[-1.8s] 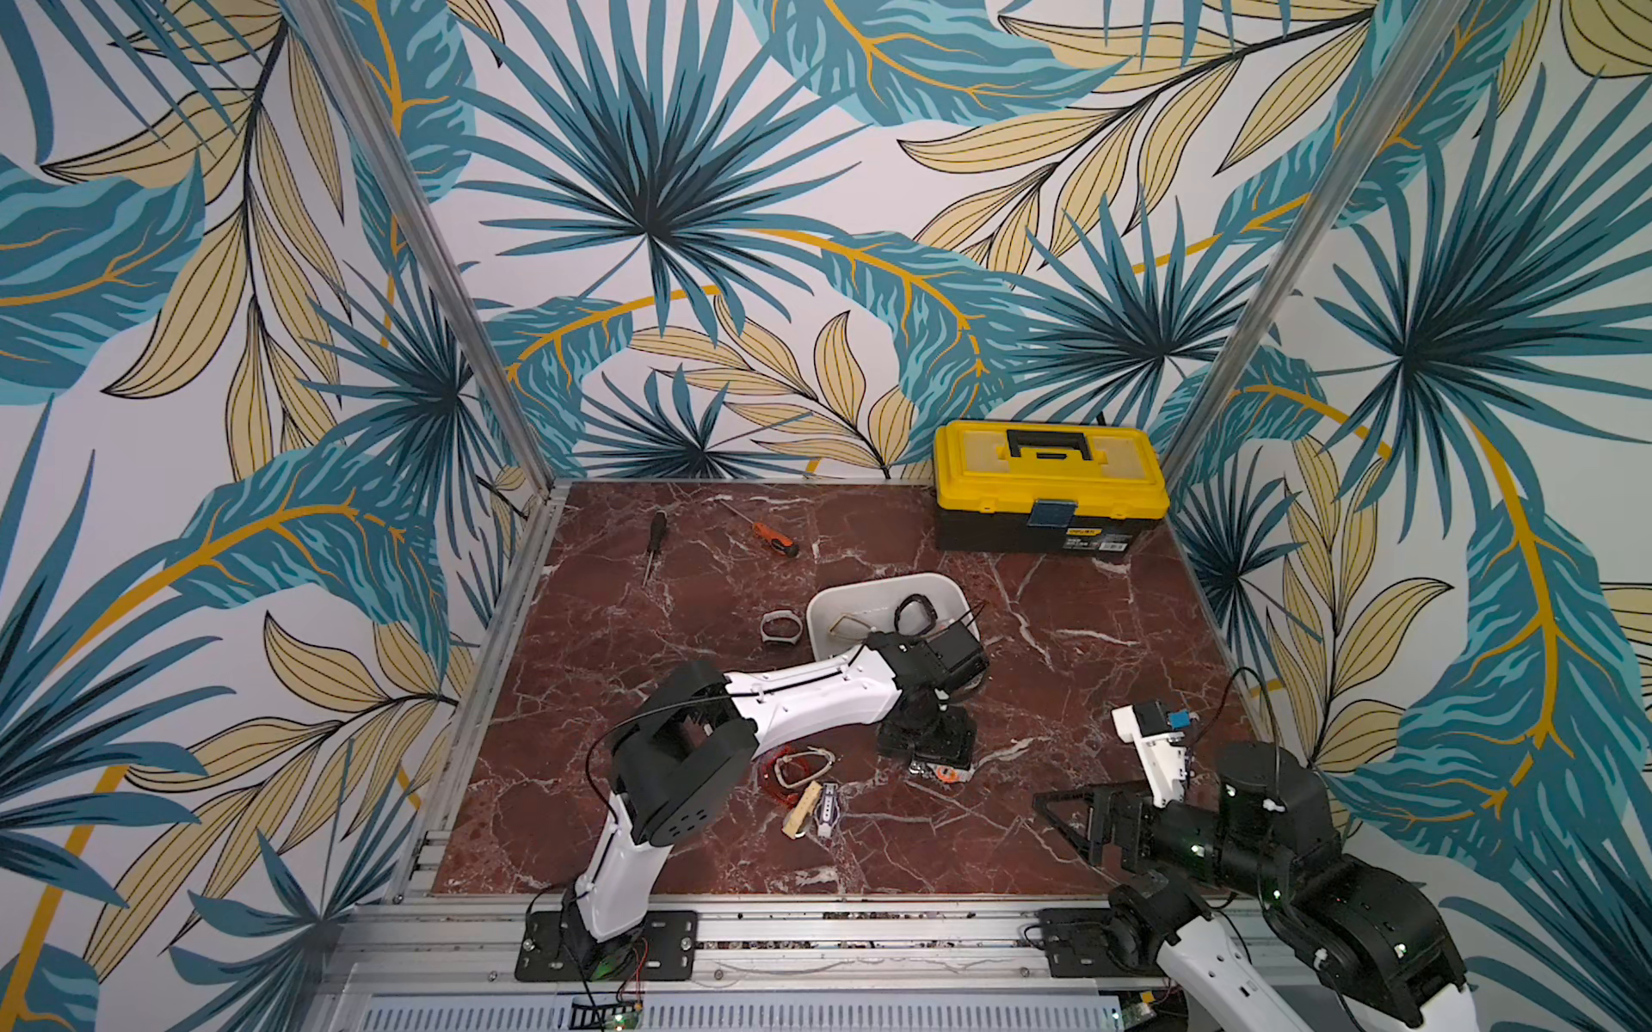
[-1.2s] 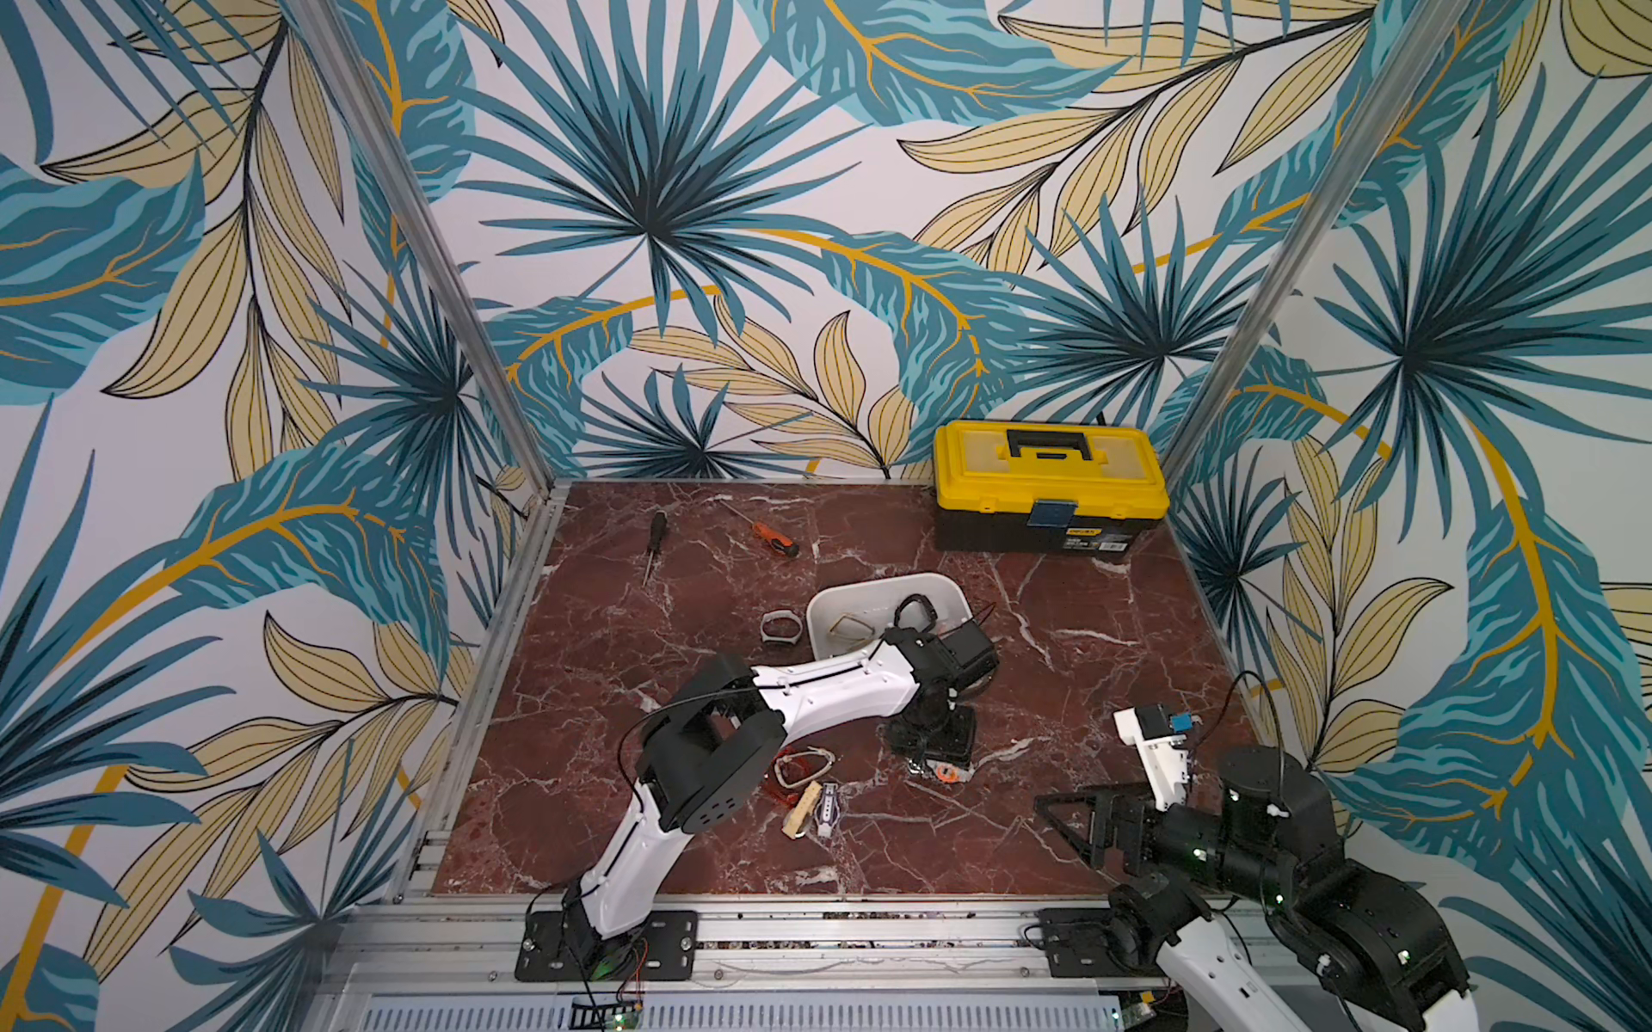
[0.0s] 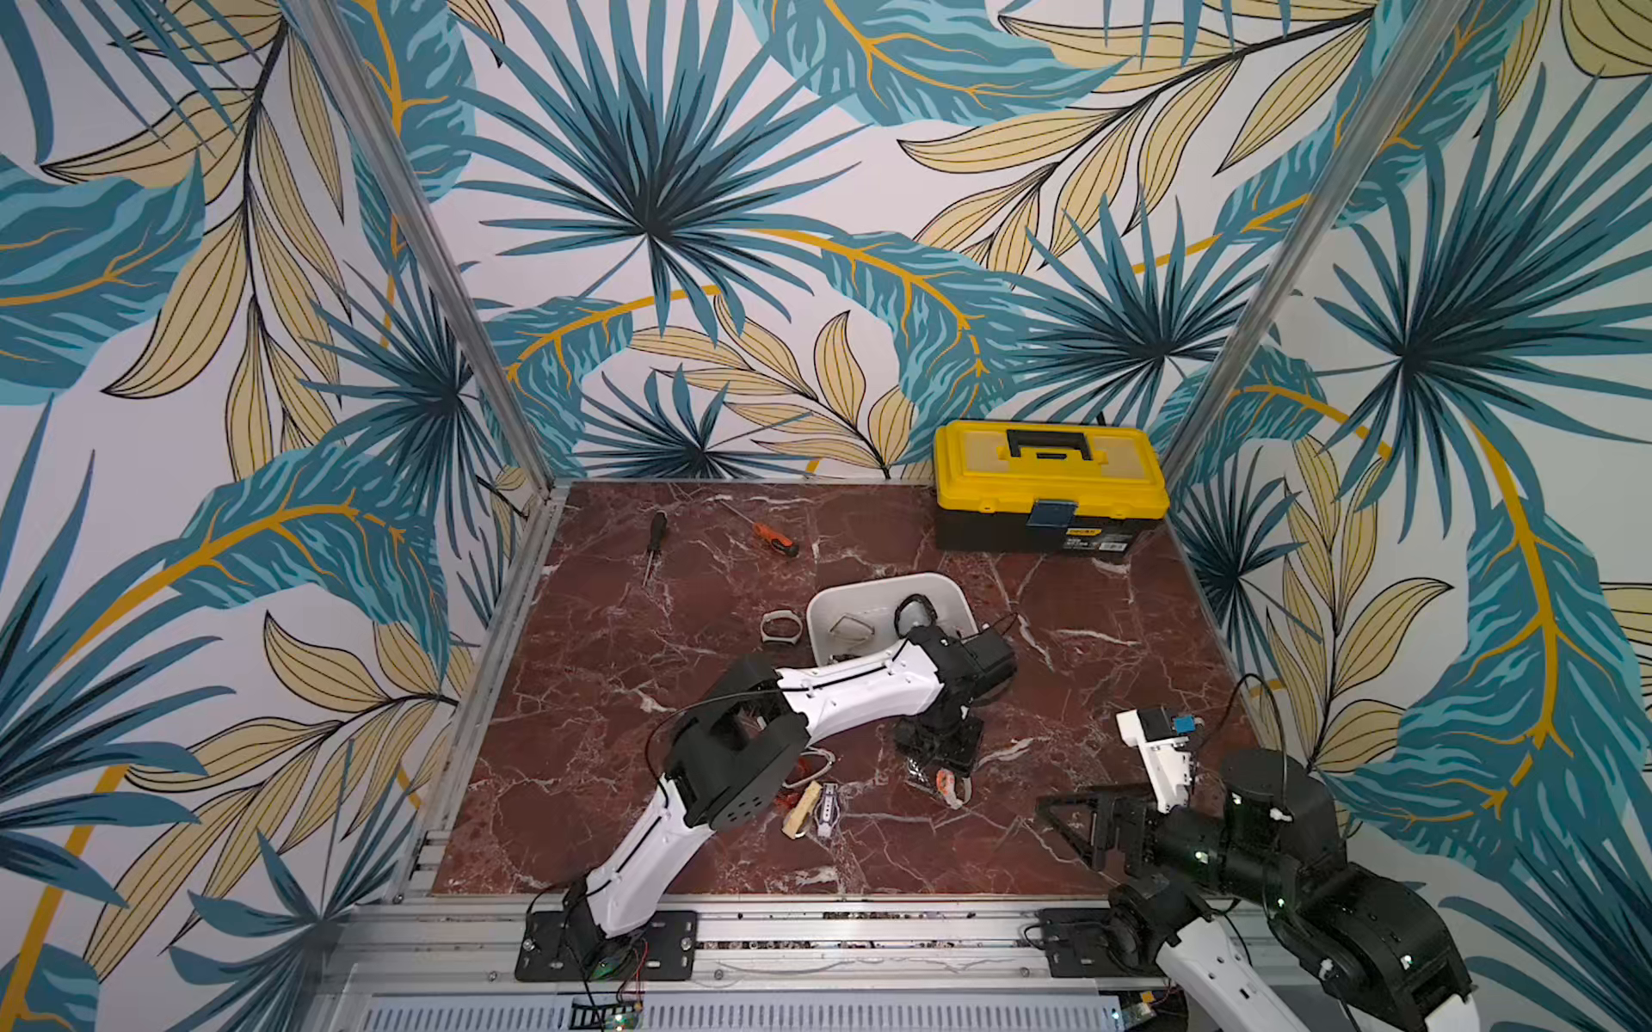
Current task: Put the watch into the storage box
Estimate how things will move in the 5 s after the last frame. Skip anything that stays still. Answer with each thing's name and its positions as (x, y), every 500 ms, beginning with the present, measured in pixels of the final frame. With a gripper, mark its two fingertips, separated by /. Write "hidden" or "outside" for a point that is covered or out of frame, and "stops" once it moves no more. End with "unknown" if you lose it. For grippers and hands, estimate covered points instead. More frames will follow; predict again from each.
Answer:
white and orange watch: (953, 787) (953, 787) (953, 787) (945, 787) (944, 771) hidden (849, 632) stops
robot's left gripper: (924, 761)/(962, 775) (930, 764)/(965, 777) (932, 765)/(960, 776) (934, 776)/(950, 783) (947, 763)/(956, 767) (889, 644)/(898, 647) (838, 617)/(845, 620) (831, 615)/(839, 618) (821, 625)/(843, 636) (822, 595)/(875, 615) (809, 640)/(875, 675)
robot's right gripper: (1038, 802)/(1085, 794) (1039, 802)/(1085, 793) (1039, 802)/(1086, 793) (1039, 802)/(1085, 794) (1040, 801)/(1087, 793) (1039, 798)/(1088, 791) (1027, 783)/(1076, 778) (1027, 782)/(1075, 777) (1028, 783)/(1076, 778) (1016, 772)/(1062, 769) (939, 764)/(989, 768)

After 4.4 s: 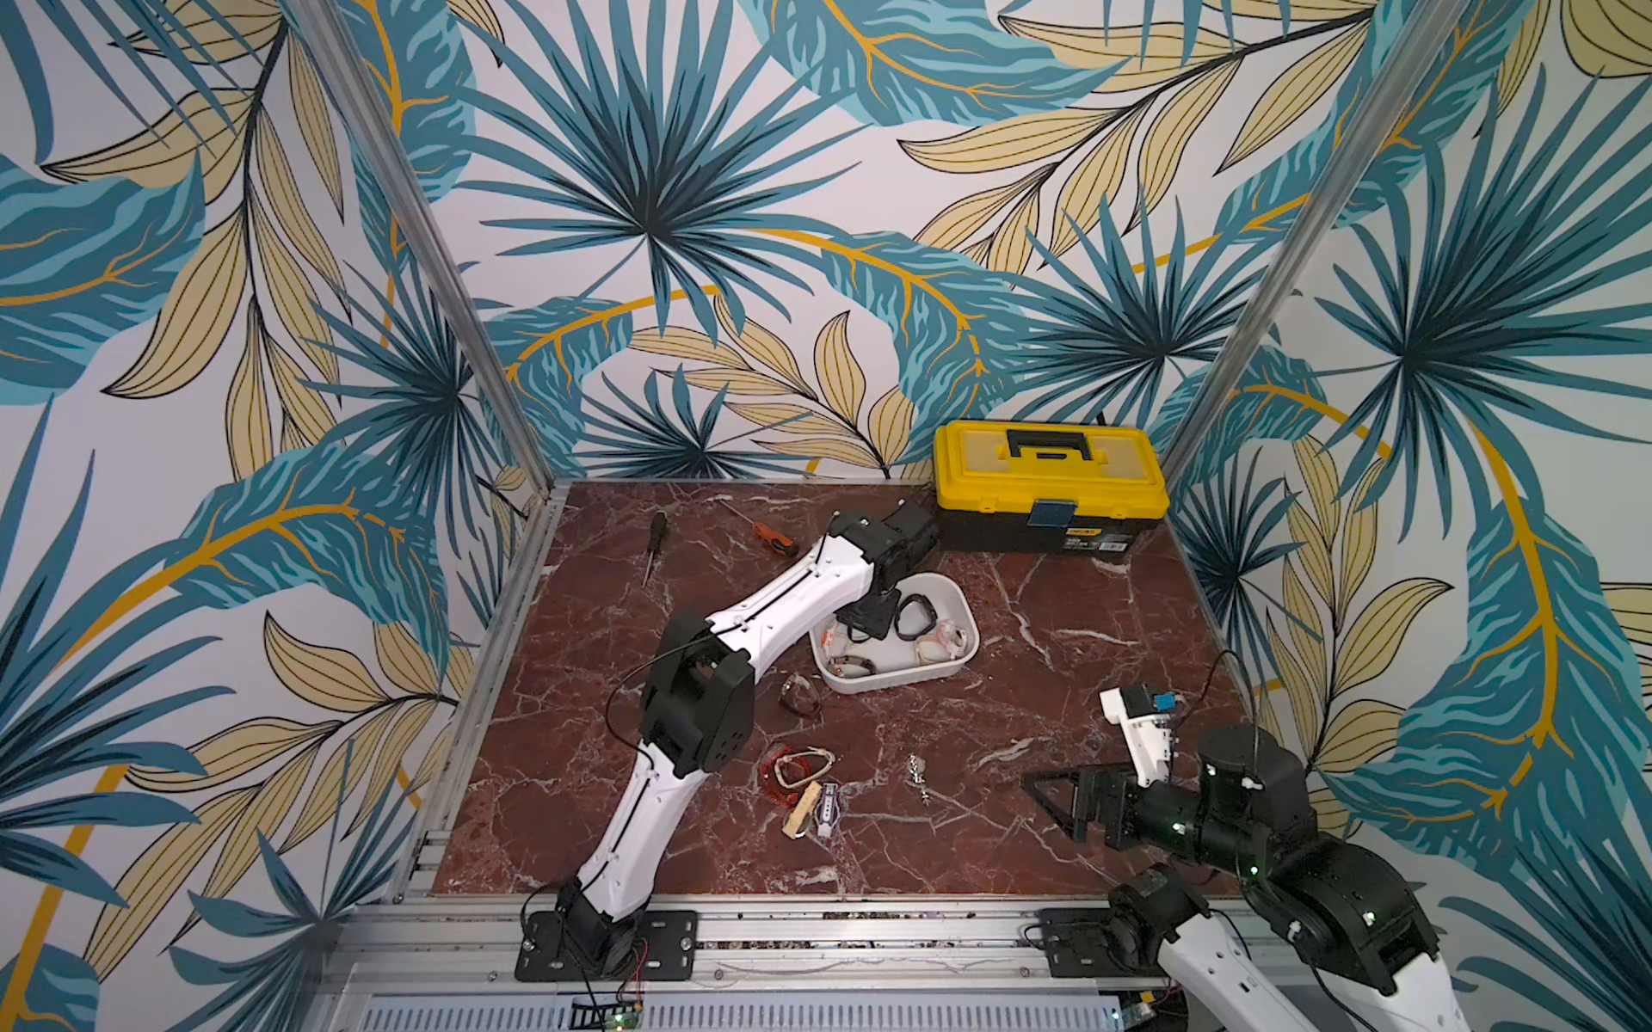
small silver watch: (916, 769) (916, 769) (916, 769) hidden hidden hidden hidden hidden (888, 730) (865, 743) (865, 743)
robot's left gripper: (828, 610)/(867, 627) (806, 604)/(876, 630) (803, 727)/(863, 781) (796, 726)/(858, 778) (791, 725)/(851, 779) (790, 744)/(847, 799) stops
robot's right gripper: (1024, 779)/(1071, 773) (954, 752)/(1002, 760) (922, 793)/(961, 787) (920, 787)/(947, 782) (916, 795)/(938, 791) (920, 796)/(929, 795) (921, 796)/(926, 795) (931, 794)/(937, 793) (922, 714)/(925, 714) (898, 655)/(901, 654) (872, 749)/(910, 751)

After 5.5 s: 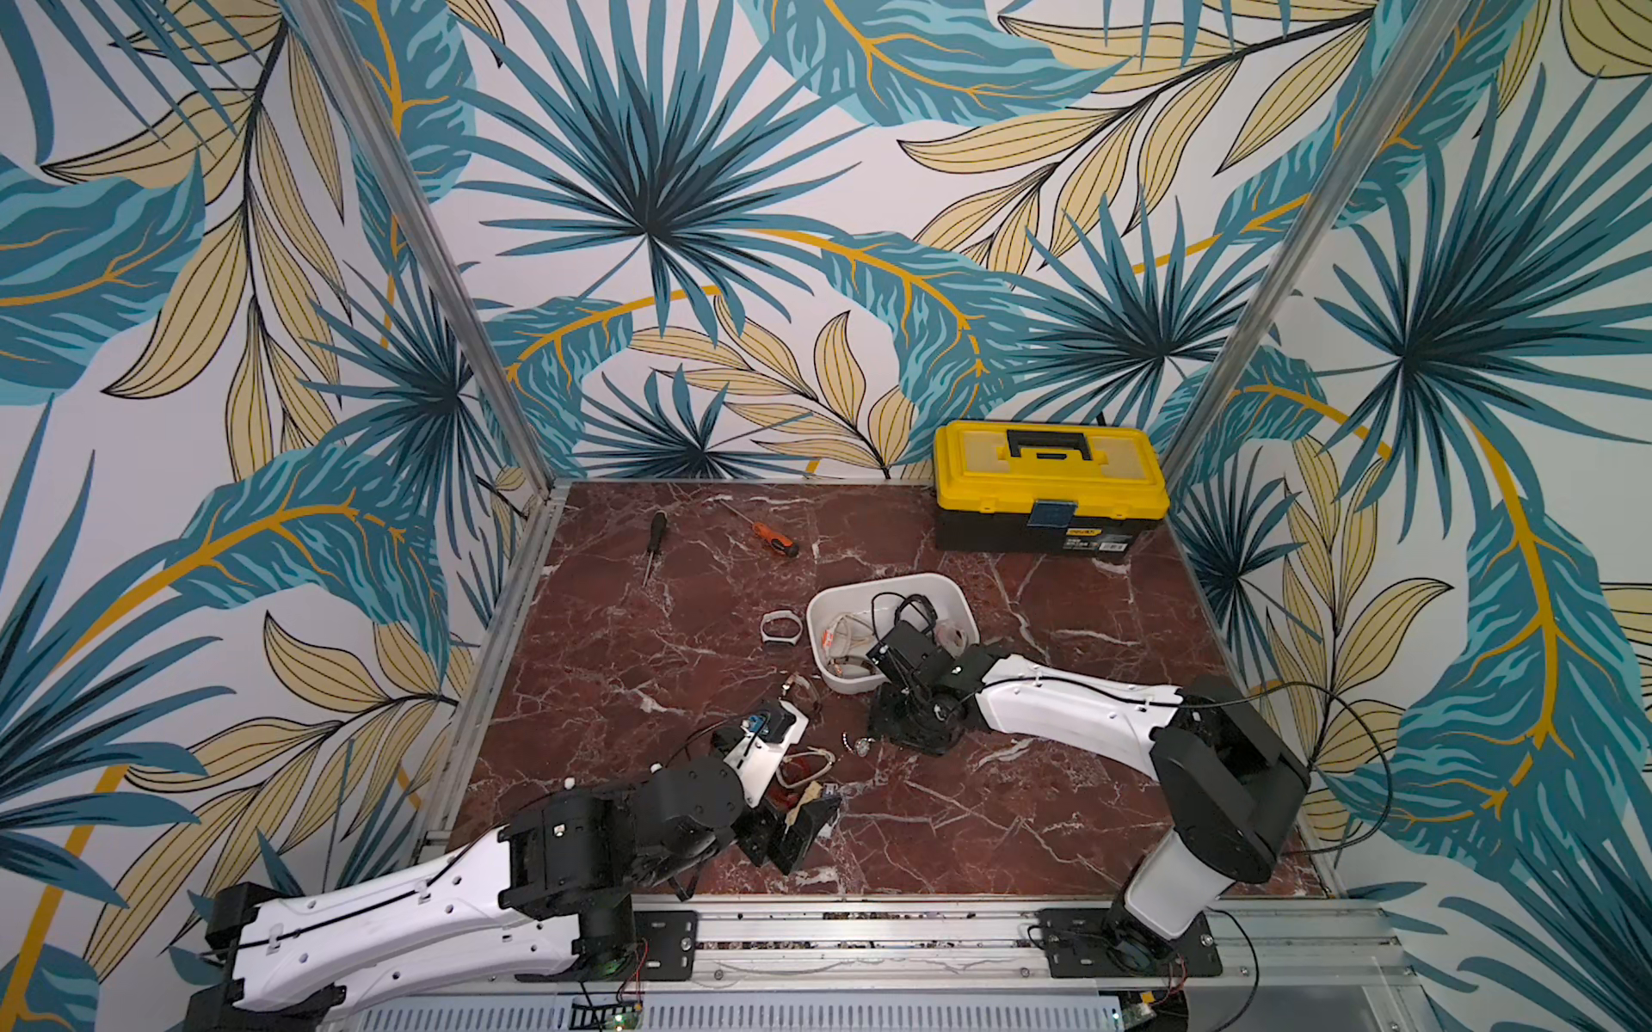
small silver watch: (865, 743) (865, 743) (865, 743) (865, 743) (865, 730) (896, 678) (932, 636) (946, 637) stops
robot's left gripper: (779, 748)/(838, 803) (775, 748)/(833, 804) (771, 748)/(829, 804) (770, 746)/(828, 802) (766, 747)/(825, 802) (776, 745)/(835, 802) (798, 745)/(856, 804) (794, 739)/(855, 794) (761, 754)/(830, 779) (777, 788)/(841, 800) (760, 767)/(811, 766)
robot's right gripper: (870, 727)/(906, 739) (868, 718)/(902, 731) (873, 720)/(895, 728) (881, 725)/(883, 725) (893, 711)/(895, 711) (925, 629)/(927, 629) (944, 630)/(946, 631) (932, 618)/(964, 628) (931, 733)/(978, 724) (951, 766)/(995, 759) (949, 771)/(995, 765)

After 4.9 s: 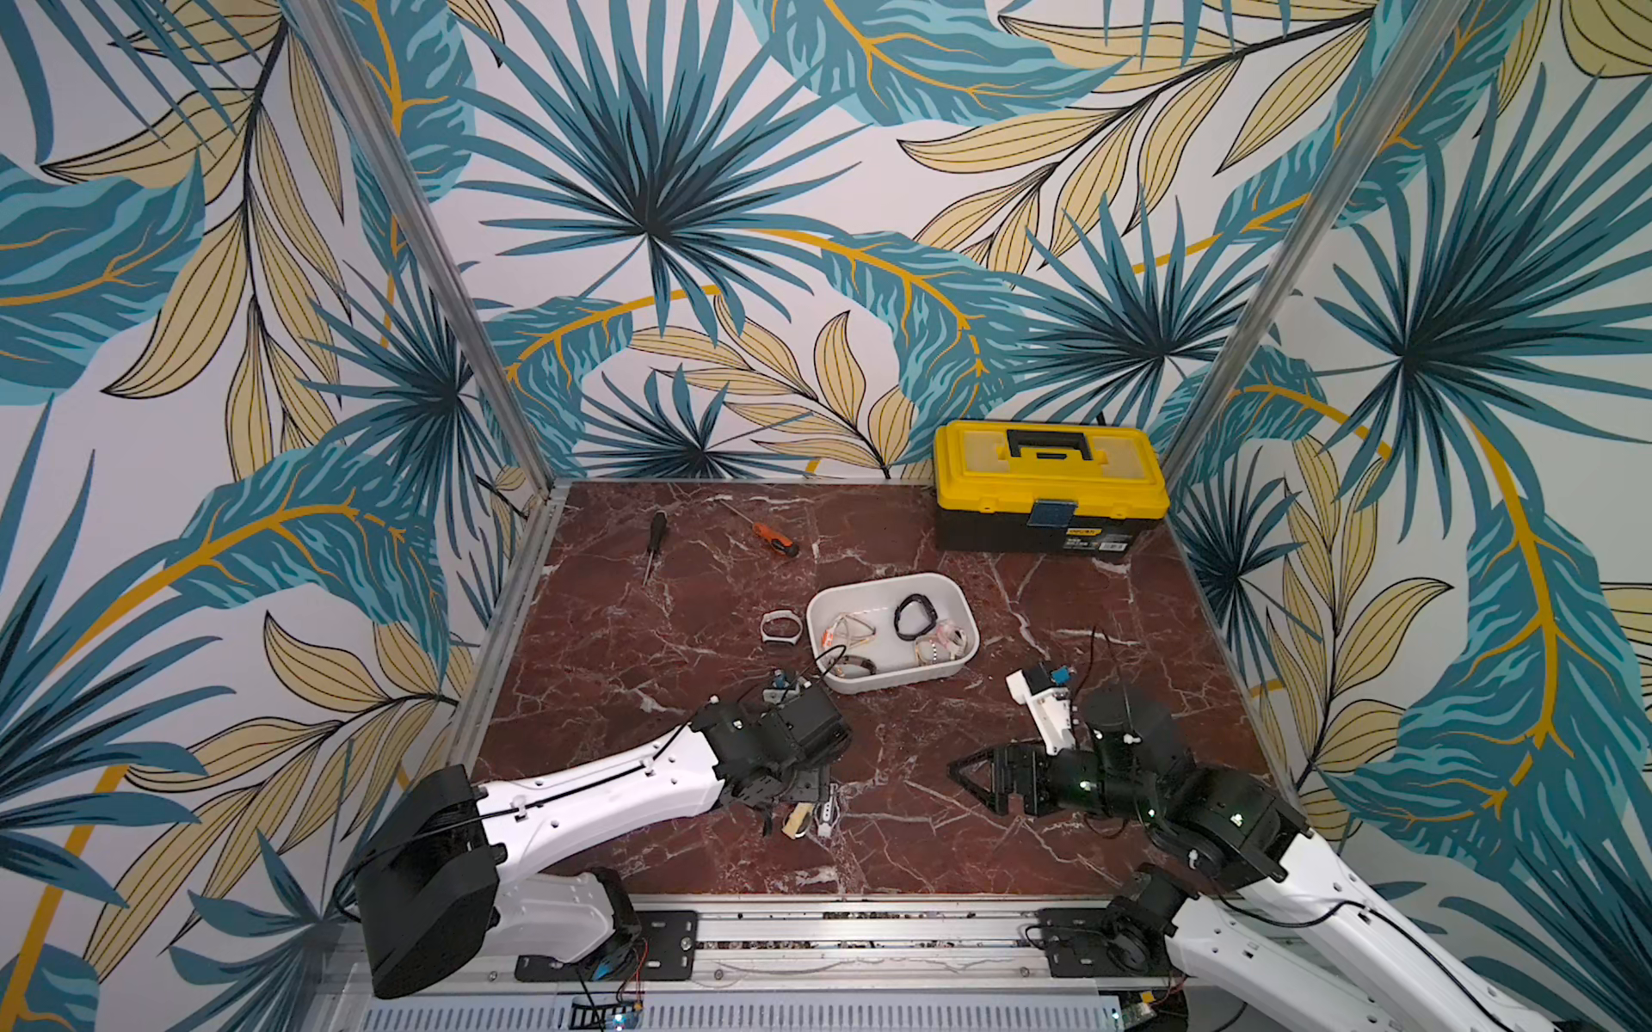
robot's left gripper: (762, 772)/(817, 774) (767, 769)/(813, 767) (790, 808)/(829, 809) (789, 822)/(825, 826) (812, 820)/(848, 822) (818, 818)/(853, 819) (834, 815)/(848, 815) (850, 804)/(855, 804) (865, 745)/(869, 746) (864, 635)/(866, 636) (876, 612)/(877, 613)

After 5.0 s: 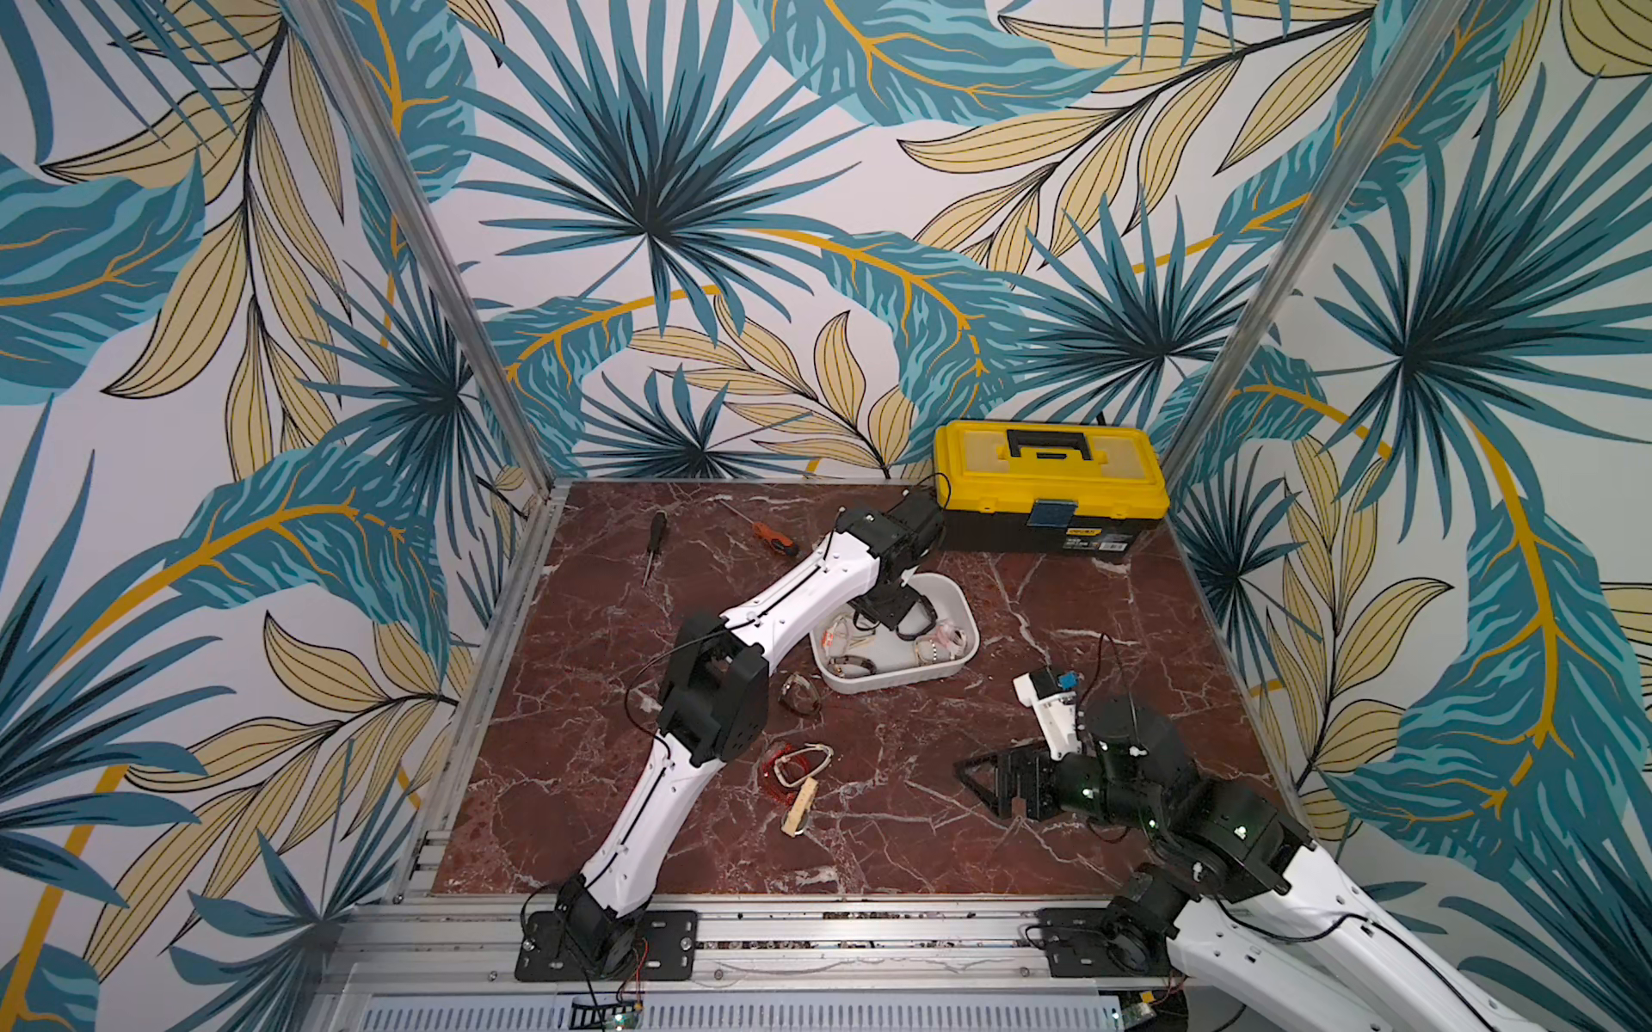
robot's left gripper: (876, 612)/(877, 613) (884, 611)/(885, 612) (883, 601)/(899, 619) (891, 578)/(916, 603) (886, 580)/(915, 603) (906, 576)/(930, 587) (898, 594)/(917, 601) (874, 584)/(897, 592) (830, 602)/(892, 625) (711, 760)/(785, 768) (687, 782)/(763, 789)
robot's right gripper: (955, 768)/(1003, 757) (958, 768)/(1006, 757) (961, 770)/(1009, 759) (964, 768)/(1011, 759) (964, 768)/(1011, 760) (964, 771)/(1012, 764) (967, 775)/(1016, 767) (964, 775)/(1013, 768) (925, 768)/(975, 764) (828, 765)/(881, 755) (811, 754)/(859, 745)

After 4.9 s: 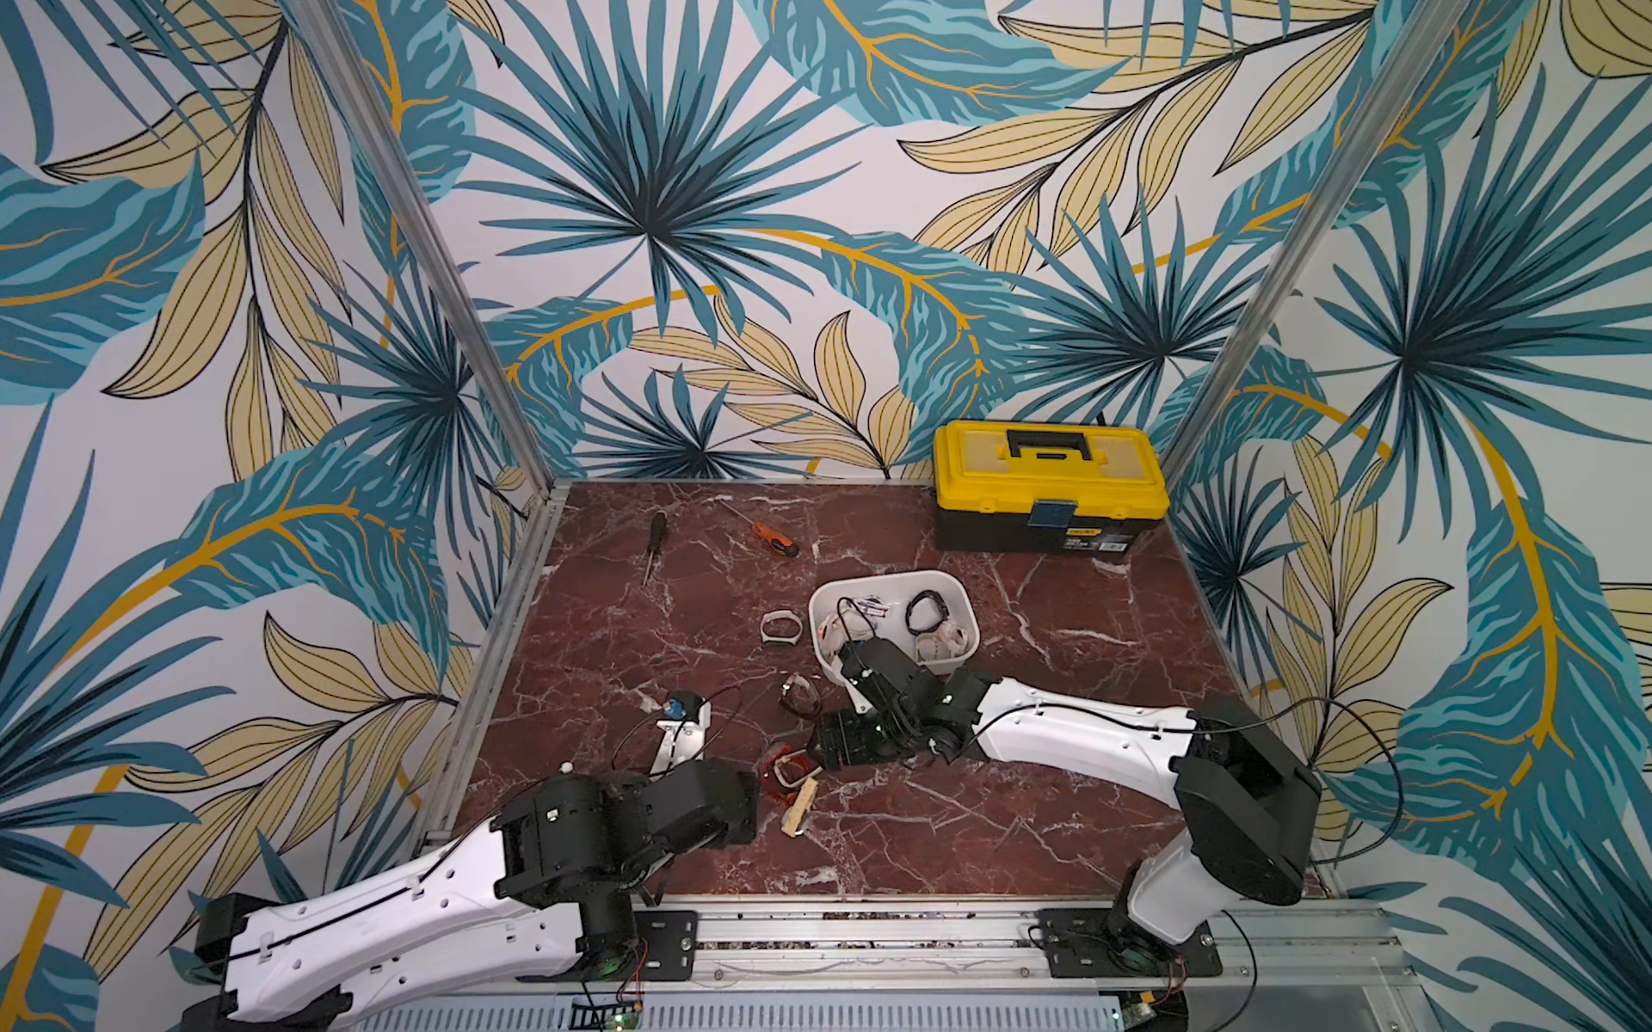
beige looped watch: (803, 764) (803, 764) (805, 764) (810, 759) (810, 756) (808, 722) (865, 624) (857, 635) stops
robot's left gripper: (680, 784)/(757, 788) (709, 788)/(781, 805) (727, 798)/(795, 826) (735, 803)/(800, 835) (736, 802)/(801, 836) (744, 789)/(807, 829) (754, 781)/(816, 824) stops
robot's right gripper: (809, 751)/(859, 743) (813, 756)/(856, 748) (817, 755)/(852, 748) (825, 755)/(841, 752) (831, 754)/(833, 754) (830, 722)/(833, 722) (885, 635)/(888, 635) (879, 648)/(881, 648) (881, 654)/(883, 654) (868, 659)/(887, 659) (870, 646)/(893, 646)

